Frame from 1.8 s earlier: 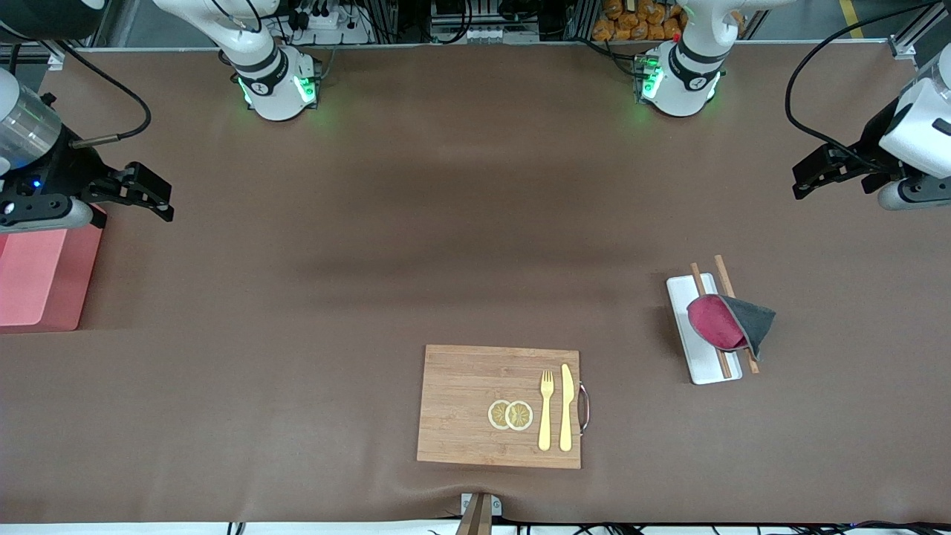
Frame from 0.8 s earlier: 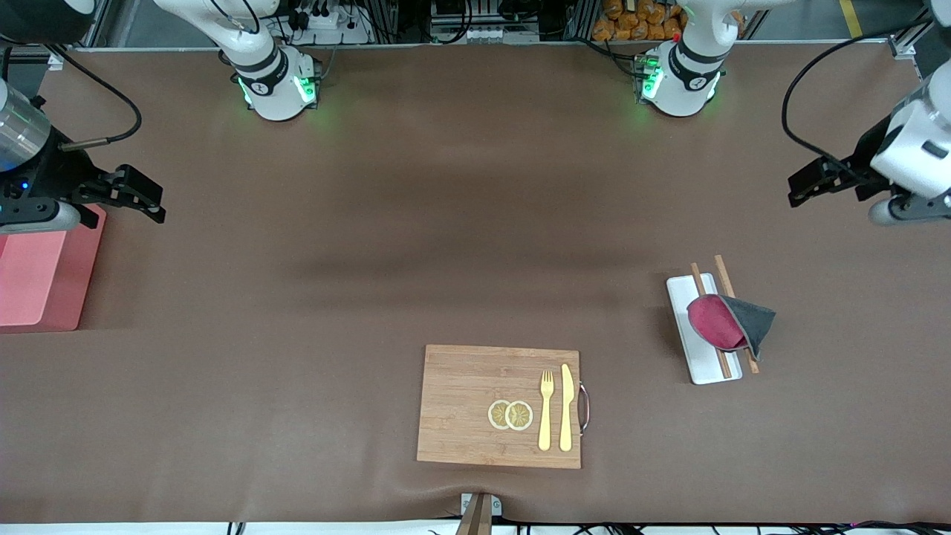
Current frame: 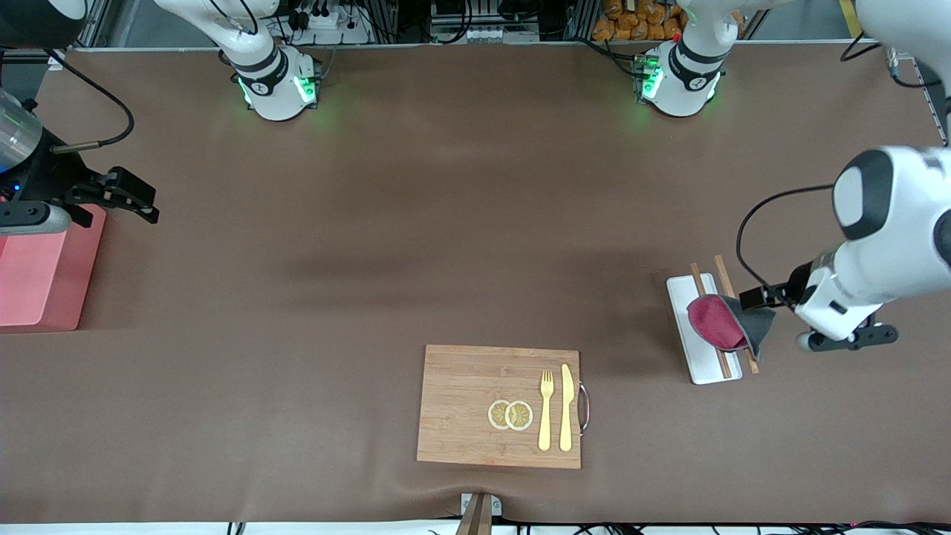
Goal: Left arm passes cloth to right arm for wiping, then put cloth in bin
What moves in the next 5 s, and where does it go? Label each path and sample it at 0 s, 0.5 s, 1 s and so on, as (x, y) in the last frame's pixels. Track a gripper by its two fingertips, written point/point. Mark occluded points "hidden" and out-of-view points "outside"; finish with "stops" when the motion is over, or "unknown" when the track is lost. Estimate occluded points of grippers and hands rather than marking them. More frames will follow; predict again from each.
red and grey cloth: (730, 322) (730, 322) (726, 324) (723, 328) (722, 330) (686, 327) (633, 320) (534, 300) (475, 295) (443, 287) (424, 285)
robot's left gripper: (745, 306)/(793, 300) (730, 324)/(775, 318) (728, 324)/(769, 319) (736, 323)/(745, 322) (739, 325)/(743, 324) (722, 328)/(726, 327) (650, 313)/(655, 313) (546, 286)/(551, 284) (478, 281)/(482, 278) (441, 269)/(444, 266) (427, 270)/(429, 267)
robot's right gripper: (93, 222)/(154, 218) (92, 219)/(153, 215) (91, 219)/(152, 216) (87, 221)/(148, 218) (69, 226)/(129, 227) (91, 226)/(144, 237) (201, 185)/(241, 217) (291, 175)/(317, 217) (340, 196)/(356, 243) (386, 232)/(394, 278) (402, 247)/(407, 292)

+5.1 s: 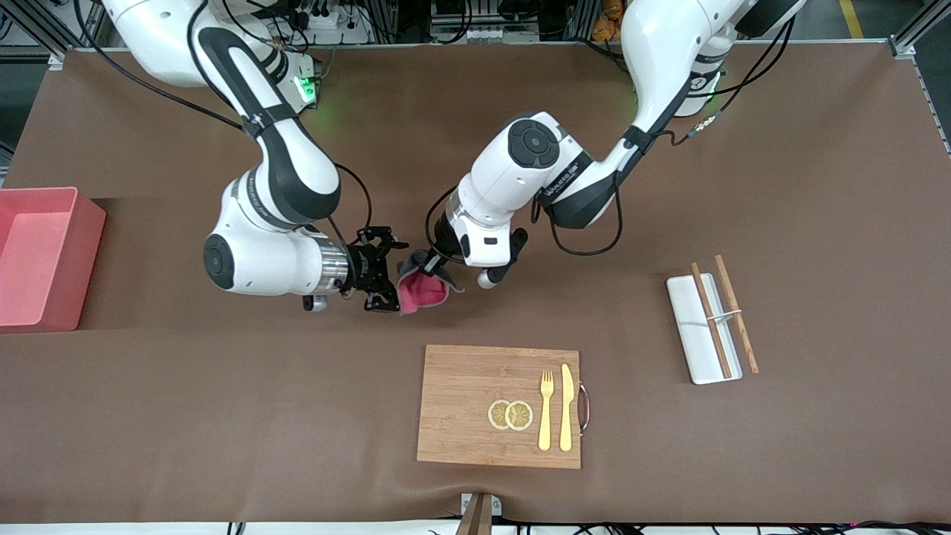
red and grey cloth: (423, 285) (425, 284) (419, 279) (387, 285) (333, 295) (232, 298) (139, 301) (163, 304) (246, 307) (327, 297) (269, 287)
robot's left gripper: (425, 271)/(427, 267) (421, 271)/(423, 268) (420, 272)/(424, 267) (428, 296)/(449, 266) (519, 314)/(545, 278) (623, 304)/(662, 276) (713, 285)/(762, 269) (763, 260)/(815, 247) (801, 234)/(858, 226) (806, 202)/(866, 195) (807, 198)/(866, 190)
robot's right gripper: (405, 247)/(410, 292) (418, 259)/(420, 279) (417, 266)/(418, 269) (377, 275)/(377, 278) (326, 292)/(327, 294) (253, 298)/(255, 301) (108, 299)/(111, 300) (134, 310)/(137, 311) (229, 313)/(231, 315) (322, 297)/(323, 299) (242, 291)/(244, 293)

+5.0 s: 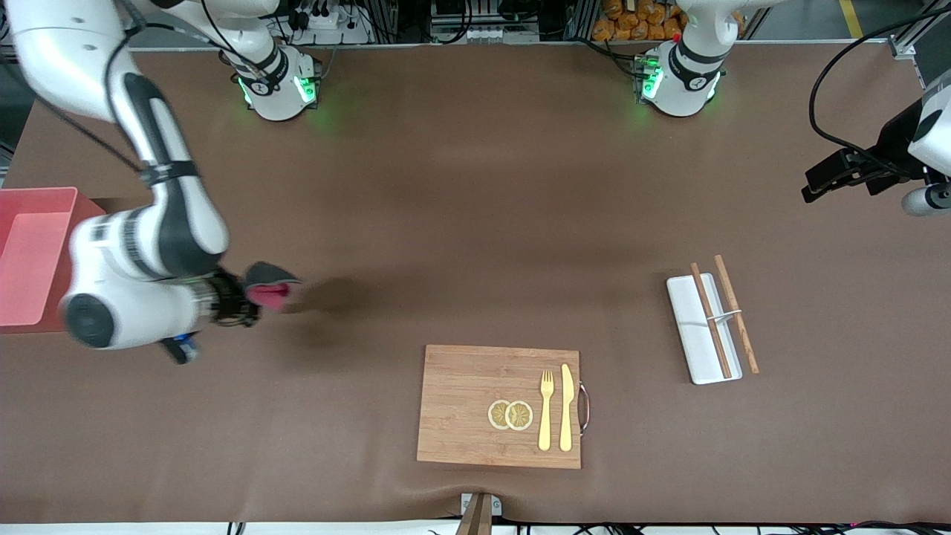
red and grey cloth: (269, 287) hidden hidden hidden (18, 271) stops
robot's right gripper: (251, 290)/(253, 292) (97, 289)/(100, 291) outside outside outside outside (40, 310)/(92, 310) (118, 312)/(168, 315) (125, 247)/(180, 253) (119, 200)/(175, 209) (129, 212)/(183, 221)

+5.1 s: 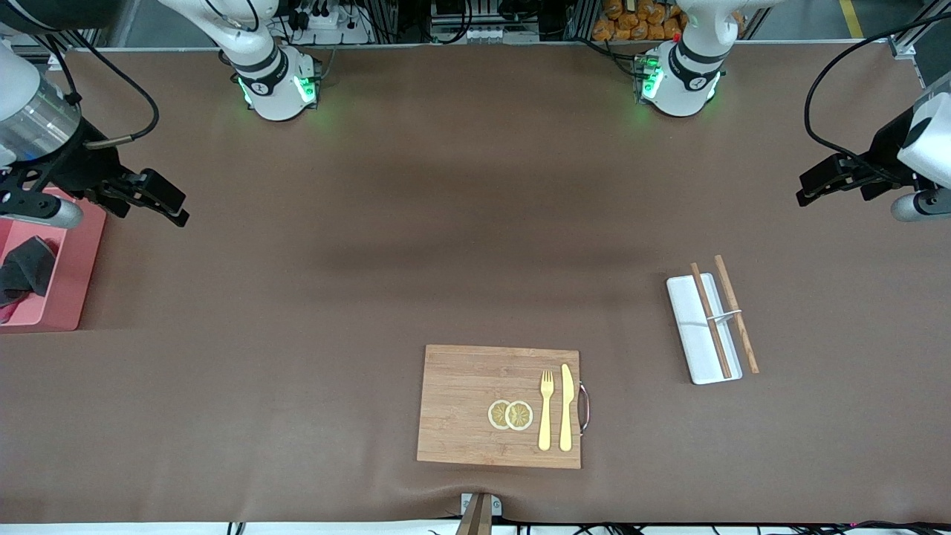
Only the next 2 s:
robot's right gripper: (129, 213)/(183, 221) (120, 214)/(175, 222) (34, 228)/(95, 230) (25, 232)/(89, 234) (26, 233)/(92, 233)

